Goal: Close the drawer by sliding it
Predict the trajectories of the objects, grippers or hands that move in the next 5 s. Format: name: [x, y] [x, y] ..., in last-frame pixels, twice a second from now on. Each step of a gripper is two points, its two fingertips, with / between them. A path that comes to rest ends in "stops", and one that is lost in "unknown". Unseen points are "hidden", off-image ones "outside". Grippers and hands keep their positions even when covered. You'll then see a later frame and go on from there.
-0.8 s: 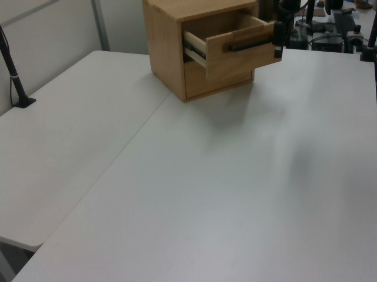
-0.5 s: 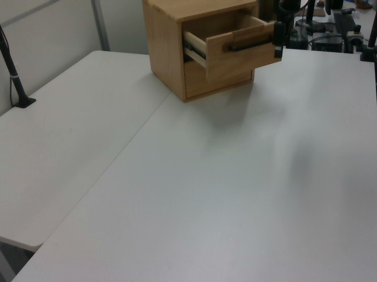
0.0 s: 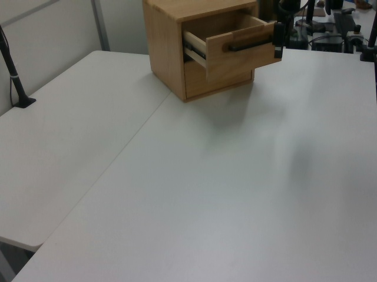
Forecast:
wooden drawer with black handle: [235, 45] [235, 45] [235, 45] [235, 45] [235, 45] [234, 44] [225, 39] [216, 33] [213, 32] stops
gripper: [285, 47]/[278, 58] [282, 55]/[280, 59] [280, 61]/[280, 61] [272, 67]/[272, 67] [259, 67]/[258, 67] [254, 60]/[254, 61] [245, 55]/[244, 55] [231, 42]/[231, 42] [227, 36]/[227, 36] [226, 36]/[226, 36] [222, 54]/[221, 54]

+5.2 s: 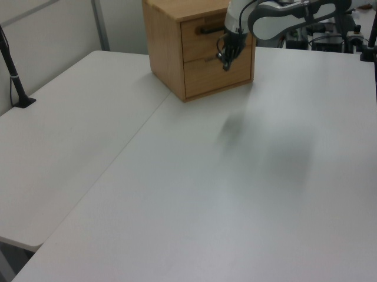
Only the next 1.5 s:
gripper: [225, 68]/[225, 68] [246, 72]/[246, 72] [274, 59]/[274, 59] [291, 44]/[287, 50]

